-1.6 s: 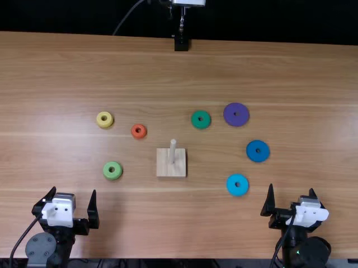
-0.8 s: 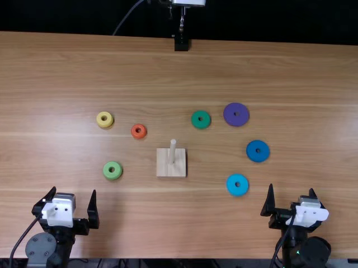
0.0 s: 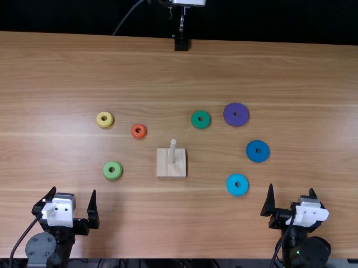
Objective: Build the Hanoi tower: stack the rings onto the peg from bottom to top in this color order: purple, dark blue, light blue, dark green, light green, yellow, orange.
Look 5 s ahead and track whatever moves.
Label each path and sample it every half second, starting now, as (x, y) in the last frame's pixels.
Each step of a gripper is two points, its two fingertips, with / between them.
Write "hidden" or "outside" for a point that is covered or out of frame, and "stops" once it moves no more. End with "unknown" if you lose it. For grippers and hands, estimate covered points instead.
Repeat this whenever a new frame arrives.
robot's right gripper: (271, 185)/(309, 188) (271, 186)/(309, 190) (275, 163)/(318, 163) (242, 132)/(282, 122) (223, 117)/(258, 111) (219, 111)/(251, 110) (217, 111)/(247, 111) (224, 105)/(254, 106) (225, 109)/(256, 110) (226, 104)/(256, 105) (224, 108)/(254, 110)

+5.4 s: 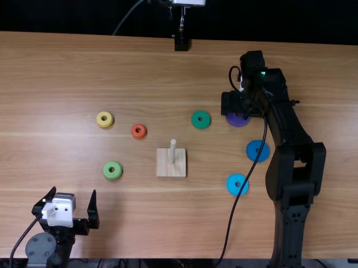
purple ring: (238, 115) (237, 115) (237, 117) (238, 118) (237, 118) (230, 109) (202, 117) (177, 131) (176, 134) (175, 137) (169, 132)
robot's right gripper: (224, 108)/(254, 110) (222, 114)/(252, 114) (221, 114)/(251, 115) (224, 114)/(248, 114) (223, 121)/(248, 120) (215, 108)/(244, 103) (189, 128)/(217, 113) (165, 145)/(191, 125) (166, 151)/(191, 130) (165, 151)/(190, 130) (158, 144)/(183, 125)

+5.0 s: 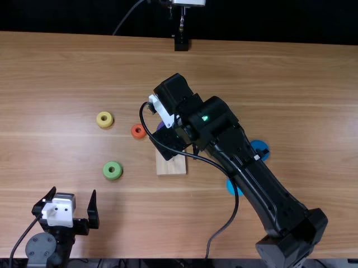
purple ring: (169, 132) (169, 131) (170, 141) (170, 151) (170, 156) stops
robot's right gripper: (158, 144)/(183, 125) (158, 144)/(182, 124) (156, 147)/(182, 125) (147, 139)/(176, 116) (164, 117)/(196, 99) (219, 115)/(254, 112) (233, 137)/(266, 138) (243, 137)/(274, 140) (242, 142)/(274, 144) (242, 147)/(273, 149) (242, 148)/(273, 150)

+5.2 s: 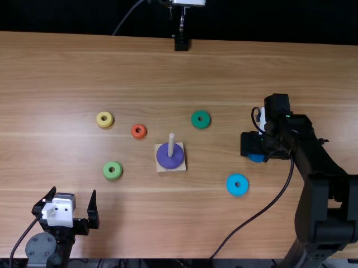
robot's right gripper: (243, 149)/(272, 150) (246, 149)/(268, 150) (238, 147)/(261, 143) (205, 132)/(229, 121) (178, 141)/(201, 124) (164, 138)/(187, 121) (157, 144)/(178, 126) (156, 144)/(176, 127) (158, 142)/(179, 125) (163, 139)/(184, 122) (163, 139)/(184, 122)

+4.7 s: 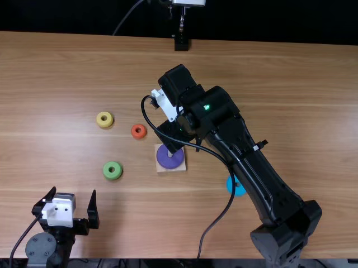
robot's right gripper: (163, 139)/(184, 122) (163, 139)/(184, 122) (160, 141)/(181, 124) (157, 144)/(177, 126) (157, 144)/(177, 126) (157, 144)/(177, 126) (157, 144)/(177, 126) (161, 141)/(181, 124) (160, 142)/(182, 123) (157, 143)/(183, 120) (153, 131)/(182, 108)

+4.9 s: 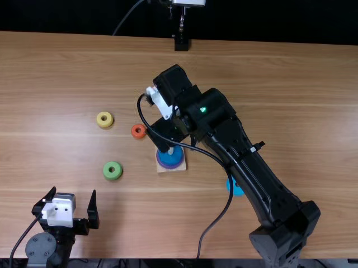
robot's right gripper: (154, 137)/(183, 113) (176, 120)/(211, 107) (220, 150)/(257, 143) (215, 165)/(248, 160) (224, 179)/(256, 176) (221, 182)/(253, 179) (219, 187)/(250, 184) (220, 187)/(250, 185) (222, 189)/(249, 187) (223, 184)/(244, 182) (219, 163)/(241, 160)

